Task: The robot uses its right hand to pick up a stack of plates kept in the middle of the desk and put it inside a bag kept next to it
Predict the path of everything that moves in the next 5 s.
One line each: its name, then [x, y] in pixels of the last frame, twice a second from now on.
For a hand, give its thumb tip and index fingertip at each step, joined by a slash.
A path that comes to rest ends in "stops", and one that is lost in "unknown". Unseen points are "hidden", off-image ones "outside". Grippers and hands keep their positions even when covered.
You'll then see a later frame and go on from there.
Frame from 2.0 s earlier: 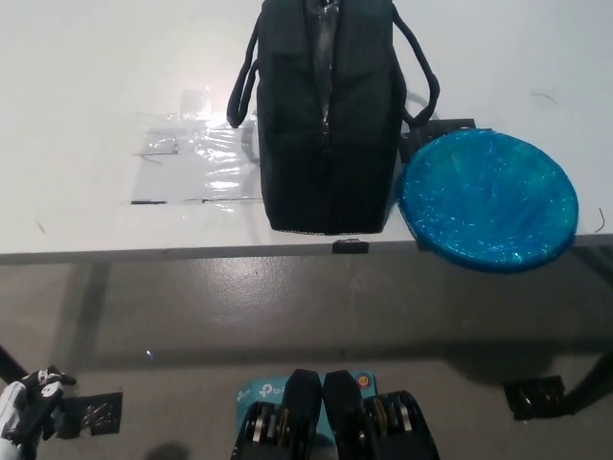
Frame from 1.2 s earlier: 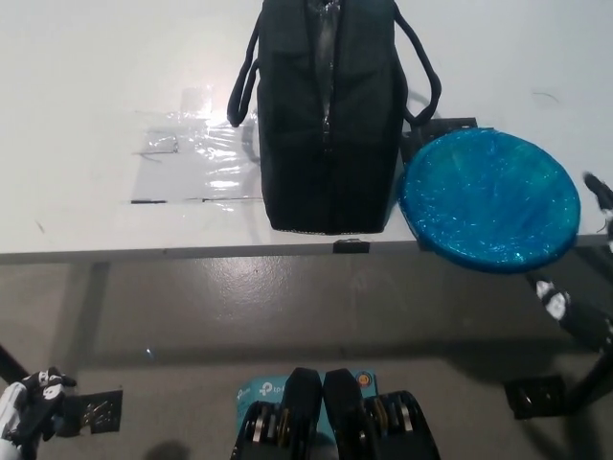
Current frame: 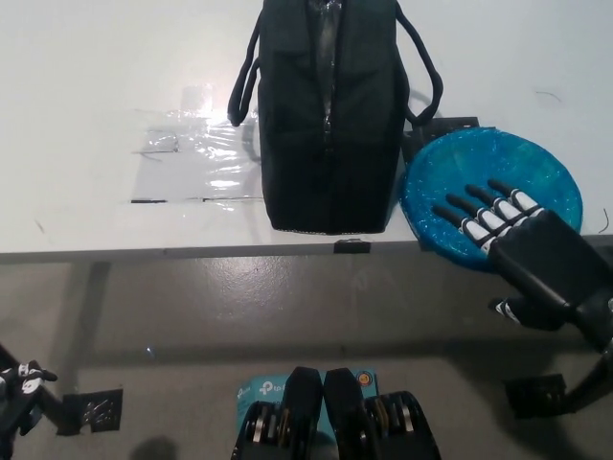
blue plastic-wrapped stack of plates: [490, 200] [490, 200] [495, 194] [503, 185] [508, 186] [504, 177] [568, 139] [589, 50] [529, 8] hidden hidden
left robot hand: [57, 378]/[34, 364] [61, 388]/[38, 374] [63, 391]/[40, 377] [66, 395]/[45, 380] [69, 398]/[49, 384] [75, 402]/[57, 387] [76, 407]/[57, 394] [74, 412]/[57, 400] [73, 415]/[54, 403] [74, 426]/[54, 413] [78, 436]/[56, 420]
right robot hand: [491, 305]/[433, 208] [471, 307]/[433, 217] [485, 292]/[460, 223] [501, 263]/[476, 199] [487, 249]/[476, 199] [488, 218]/[497, 177] [577, 132]/[600, 100] [609, 86]/[611, 53] outside outside outside

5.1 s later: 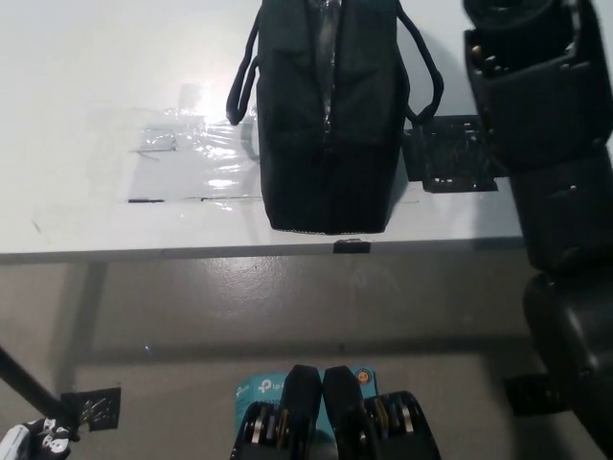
blue plastic-wrapped stack of plates: hidden [375, 0] [385, 5] [345, 3] [323, 11] [352, 39] [345, 63] [330, 61] [325, 58] [325, 63] [323, 63]
left robot hand: [79, 438]/[57, 421] [85, 440]/[61, 424] [93, 444]/[69, 427] [101, 448]/[80, 430] [103, 449]/[83, 430] [109, 450]/[87, 429] [116, 448]/[93, 427] [118, 455]/[95, 434] [118, 458]/[96, 442] [119, 458]/[99, 450] [119, 458]/[99, 453]
right robot hand: outside outside outside outside outside [331, 12]/[367, 4] [334, 51]/[365, 20] [312, 55]/[348, 9] [300, 57]/[343, 0] outside outside

